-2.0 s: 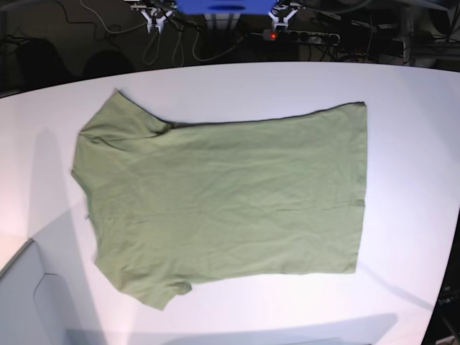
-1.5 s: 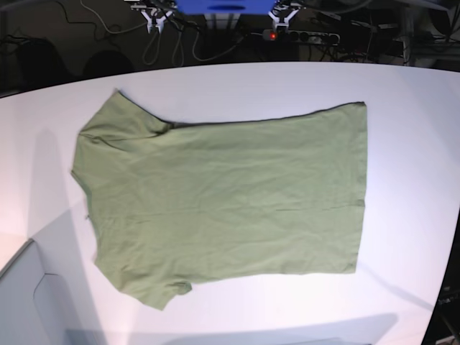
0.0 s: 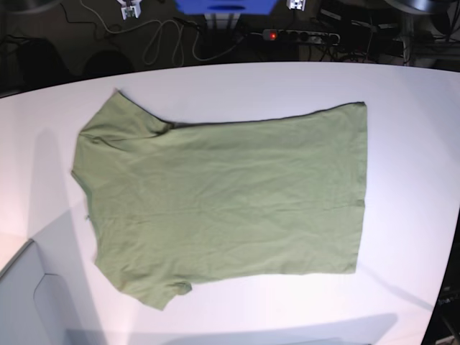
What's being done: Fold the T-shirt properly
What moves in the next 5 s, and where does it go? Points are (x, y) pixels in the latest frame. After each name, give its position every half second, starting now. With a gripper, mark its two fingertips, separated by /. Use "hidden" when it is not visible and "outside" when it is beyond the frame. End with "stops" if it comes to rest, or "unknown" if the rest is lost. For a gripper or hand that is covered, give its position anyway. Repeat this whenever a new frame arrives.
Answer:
robot's left gripper: outside (312, 26)/(312, 26) (343, 60)/(335, 59) (396, 87)/(375, 93) (394, 93)/(377, 102) (386, 99)/(372, 106) (372, 105)/(370, 106) (368, 101)/(368, 102) (368, 101)/(368, 101) (368, 101)/(368, 101) (378, 101)/(377, 101)
robot's right gripper: outside/(138, 0) (129, 36)/(127, 36) (127, 59)/(126, 59) (143, 73)/(120, 81) (145, 76)/(121, 84) (145, 76)/(121, 84) (145, 75)/(122, 83) (142, 93)/(118, 101) (120, 99)/(96, 104) (111, 104)/(107, 105) (110, 106)/(109, 106)

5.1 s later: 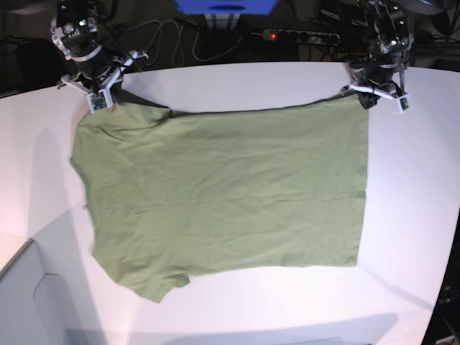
green T-shirt: (214, 191) (217, 191) (219, 198) (220, 204) (220, 206) stops
robot's left gripper: (378, 99)/(378, 99) (385, 116)/(385, 116) (389, 136)/(388, 136) (391, 149)/(390, 149) (393, 155)/(392, 155) (392, 157)/(392, 158) (390, 158)/(390, 158) (390, 157)/(383, 161) (396, 154)/(381, 162) (388, 134)/(375, 142) (386, 138)/(373, 146)
robot's right gripper: (110, 105)/(109, 105) (107, 129)/(106, 129) (102, 165)/(101, 165) (118, 183)/(117, 183) (118, 199)/(117, 199) (119, 205)/(118, 205) (128, 205)/(127, 206) (128, 204)/(123, 207) (122, 197)/(101, 204) (116, 172)/(95, 180) (84, 167)/(61, 172)

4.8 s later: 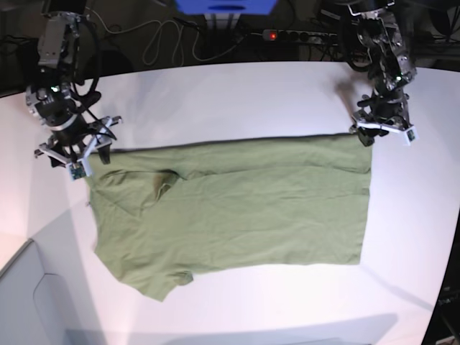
green T-shirt: (220, 208) (220, 208) (220, 208) (220, 208) (221, 191) (222, 169) (222, 153) (221, 148) stops
robot's left gripper: (390, 133)/(377, 142) (384, 139)/(373, 146) (379, 141)/(378, 141) (378, 140)/(377, 141) (381, 127)/(380, 128) (384, 93)/(383, 94) (385, 81)/(384, 81) (385, 82)/(384, 82) (398, 92)/(381, 100) (410, 128)/(392, 136) (422, 180)/(405, 190)
robot's right gripper: (100, 167)/(78, 174) (76, 170)/(52, 174) (84, 167)/(61, 171) (85, 165)/(79, 166) (81, 146)/(79, 147) (85, 116)/(83, 117) (80, 98)/(78, 99) (80, 96)/(78, 97) (87, 97)/(65, 106) (90, 148)/(67, 158) (116, 229)/(95, 235)

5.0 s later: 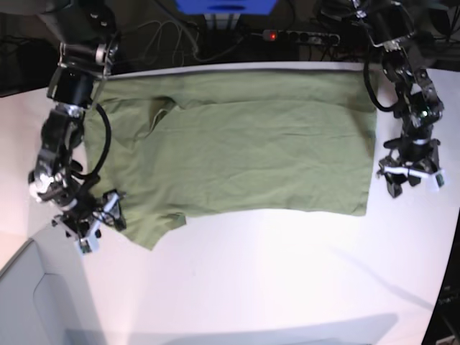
green T-shirt: (221, 148) (221, 148) (221, 148) (221, 148) (221, 148) (221, 148) (221, 148) (222, 152) (222, 150) (223, 147) (224, 136)
robot's left gripper: (422, 180)/(405, 190) (391, 221)/(375, 230) (386, 208)/(370, 215) (382, 209)/(365, 215) (375, 211)/(374, 212) (375, 211)/(374, 211) (375, 210)/(373, 211) (368, 207)/(366, 208) (376, 215)/(375, 216) (377, 198)/(376, 199) (387, 190)/(386, 190)
robot's right gripper: (116, 229)/(95, 235) (125, 244)/(105, 247) (122, 240)/(102, 242) (122, 240)/(103, 242) (136, 247)/(117, 249) (135, 242)/(115, 244) (131, 242)/(130, 243) (114, 249)/(113, 249) (115, 232)/(114, 232) (115, 217)/(114, 217) (105, 207)/(104, 207)

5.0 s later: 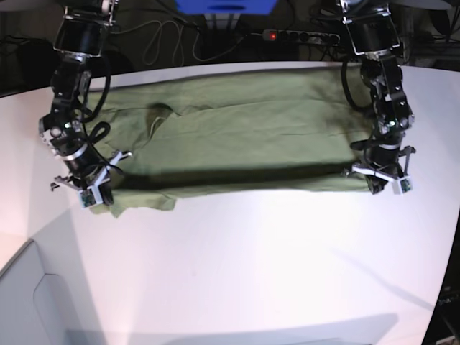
robot's left gripper: (387, 190)/(386, 190) (385, 181)/(384, 182) (383, 165)/(382, 166) (383, 165)/(382, 165) (382, 163)/(381, 163) (382, 163)/(381, 163) (382, 162)/(381, 163) (380, 161)/(379, 161) (381, 162)/(380, 162) (381, 163)/(380, 163) (391, 159)/(379, 163)
robot's right gripper: (105, 207)/(104, 207) (103, 194)/(102, 194) (102, 184)/(102, 184) (103, 175)/(102, 176) (116, 164)/(115, 165) (111, 176)/(110, 176) (106, 202)/(105, 203) (107, 194)/(106, 195) (99, 173)/(99, 173) (110, 164)/(92, 171) (105, 190)/(84, 198)

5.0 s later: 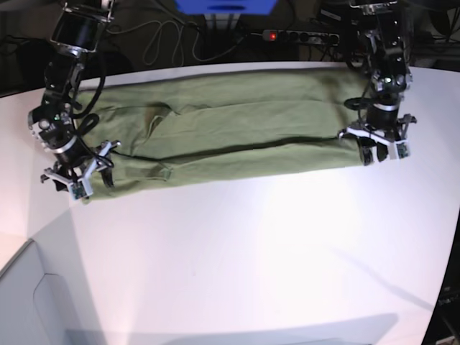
robot's left gripper: (391, 159)/(379, 163) (400, 157)/(388, 161) (398, 153)/(386, 157) (399, 155)/(387, 159) (399, 154)/(387, 158) (399, 151)/(386, 155) (399, 152)/(387, 156) (399, 151)/(386, 155) (398, 150)/(386, 153) (397, 134)/(379, 140) (393, 116)/(376, 125)
robot's right gripper: (105, 190)/(84, 198) (127, 175)/(108, 184) (114, 175)/(113, 175) (112, 150)/(105, 154) (118, 161)/(92, 175) (81, 178)/(57, 183) (86, 173)/(72, 175) (78, 186)/(77, 186) (81, 195)/(77, 196) (80, 197)/(55, 201) (116, 166)/(92, 173)

